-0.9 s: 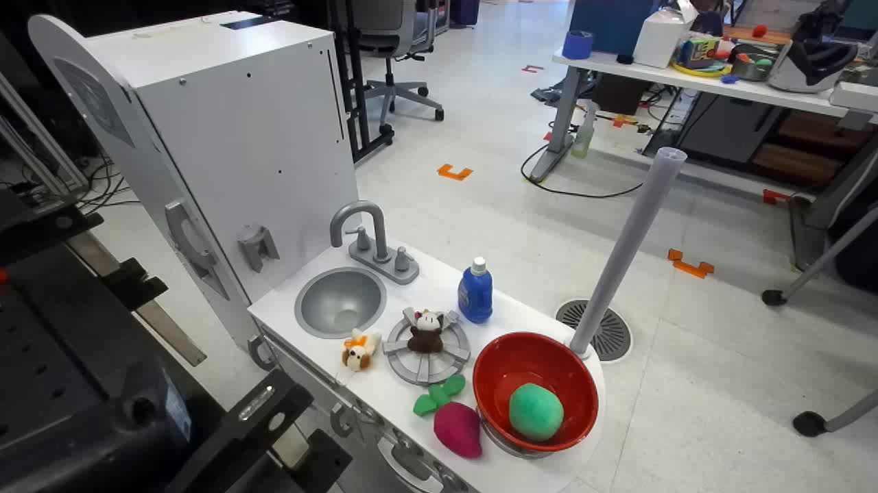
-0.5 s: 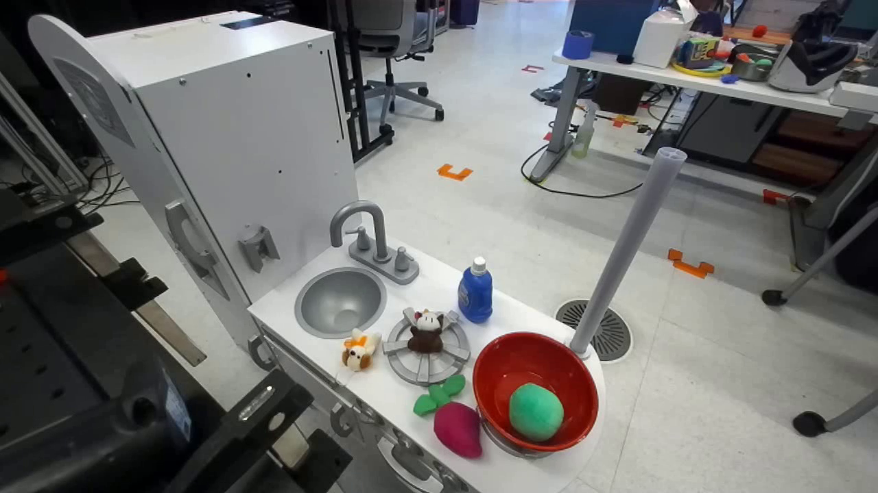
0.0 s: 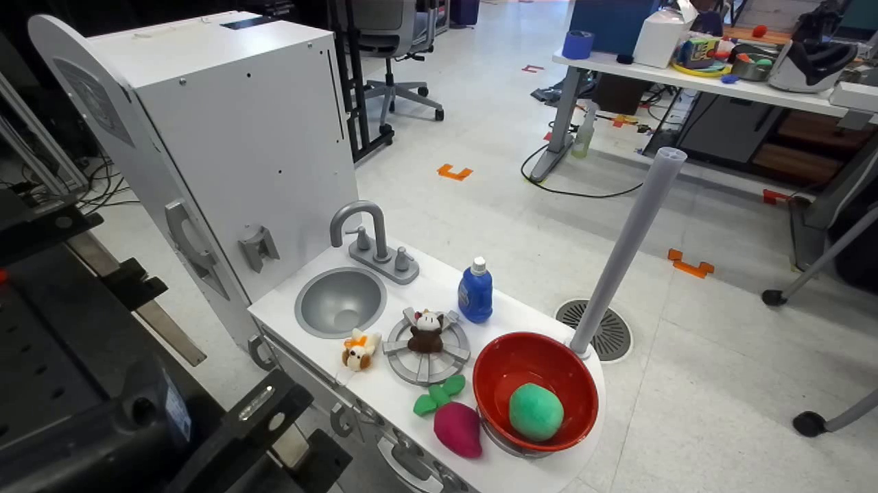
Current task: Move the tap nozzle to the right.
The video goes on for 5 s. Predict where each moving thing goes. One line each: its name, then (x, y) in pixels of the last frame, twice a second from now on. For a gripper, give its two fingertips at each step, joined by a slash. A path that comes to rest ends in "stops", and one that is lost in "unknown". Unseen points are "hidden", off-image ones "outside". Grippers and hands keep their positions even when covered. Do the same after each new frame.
gray curved tap nozzle: (359, 226) (359, 226) (359, 226) (359, 226) (359, 226) (359, 226) (359, 226) (361, 228) (366, 231) (378, 234) (388, 237)
gripper: outside outside outside (347, 109)/(328, 81) (377, 216)/(349, 187) (359, 229)/(325, 204) (363, 239)/(328, 216) (369, 261)/(335, 237) (390, 260)/(357, 233) (410, 283)/(383, 251) (458, 296)/(434, 262)

